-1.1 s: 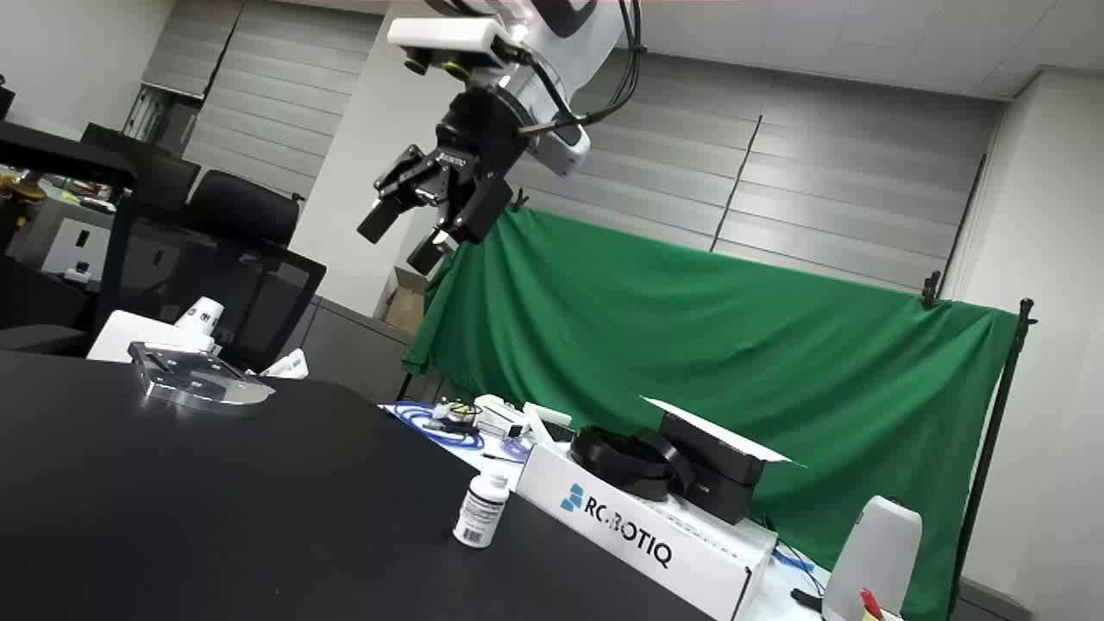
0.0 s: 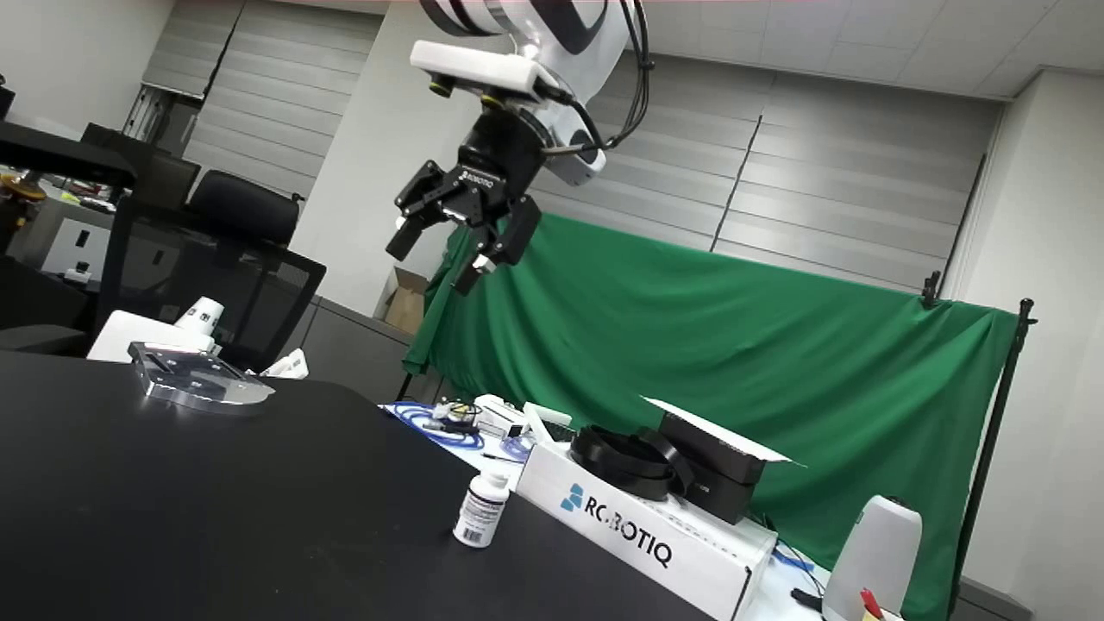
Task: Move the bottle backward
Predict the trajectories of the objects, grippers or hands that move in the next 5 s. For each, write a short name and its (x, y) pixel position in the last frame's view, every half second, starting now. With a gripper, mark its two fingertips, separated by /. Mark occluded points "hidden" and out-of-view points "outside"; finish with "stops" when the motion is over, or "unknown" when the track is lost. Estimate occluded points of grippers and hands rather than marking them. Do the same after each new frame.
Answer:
white pill bottle: (481, 511) (481, 511) (481, 511) (481, 511) (481, 511) (481, 511) (481, 511) (481, 511) (481, 511) (485, 502) (489, 458)
gripper: (455, 291)/(396, 259) (537, 343)/(475, 316) (545, 351)/(487, 327) (554, 365)/(496, 342) (572, 413)/(514, 393) (556, 444)/(501, 423) (539, 457)/(485, 434) (526, 473)/(471, 448) (518, 489)/(476, 471) (510, 486)/(484, 474) (522, 435)/(496, 424)

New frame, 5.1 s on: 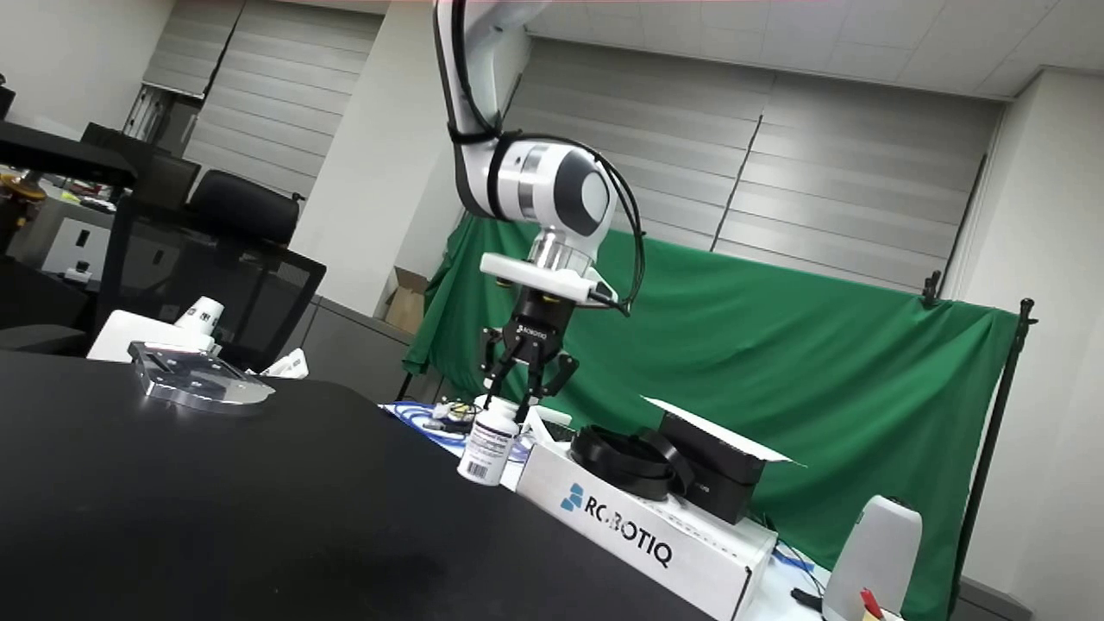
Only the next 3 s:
white pill bottle: (490, 443) (424, 447) (372, 477) (328, 520) (303, 553) (297, 573) (297, 573)
gripper: (518, 423)/(490, 412) (472, 411)/(441, 398) (404, 453)/(372, 435) (365, 494)/(332, 474) (352, 519)/(319, 498) (351, 532)/(304, 502) (429, 413)/(358, 377)

